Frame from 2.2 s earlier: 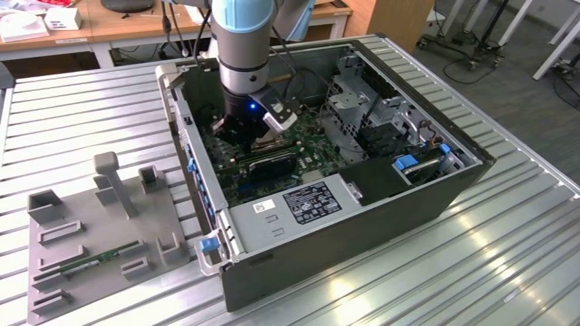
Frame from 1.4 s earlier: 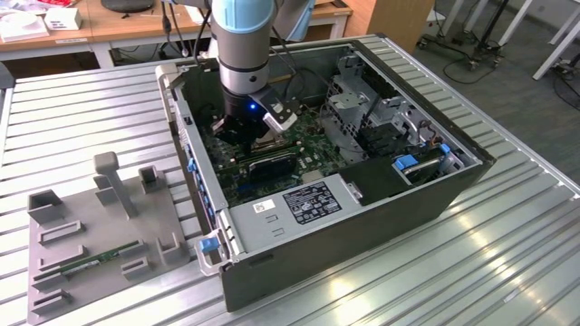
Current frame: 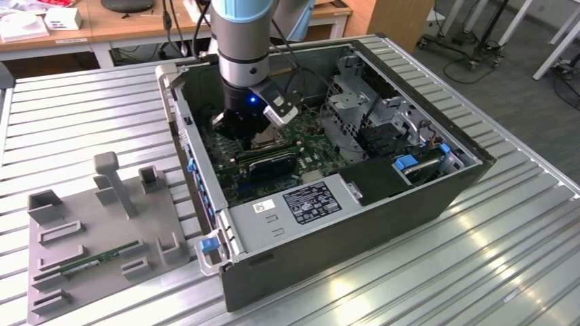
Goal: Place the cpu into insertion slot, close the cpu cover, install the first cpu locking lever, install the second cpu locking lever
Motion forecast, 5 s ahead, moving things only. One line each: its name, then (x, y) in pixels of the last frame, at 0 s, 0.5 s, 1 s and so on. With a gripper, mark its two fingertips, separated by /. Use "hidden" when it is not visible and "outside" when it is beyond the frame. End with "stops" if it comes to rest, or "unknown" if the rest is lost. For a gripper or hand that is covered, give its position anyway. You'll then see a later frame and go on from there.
gripper: (248, 150)/(248, 150) (248, 150)/(248, 150) (250, 149)/(250, 149) (254, 147)/(254, 148) (259, 145)/(259, 146) (263, 144)/(263, 144) (264, 143)/(264, 143) (263, 140)/(262, 140) (262, 138)/(262, 138) (262, 137)/(262, 137) (262, 134)/(261, 134)

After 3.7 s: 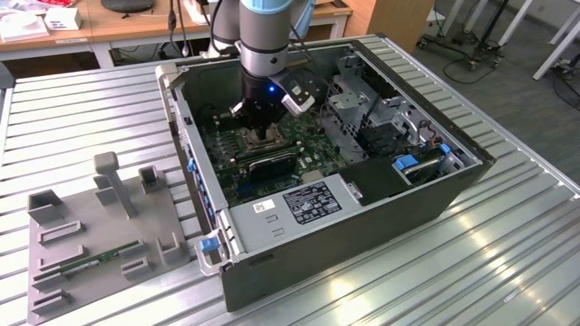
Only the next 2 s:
gripper: (262, 139)/(262, 139) (262, 138)/(262, 138) (262, 136)/(261, 136) (262, 132)/(261, 132) (262, 127)/(261, 127)

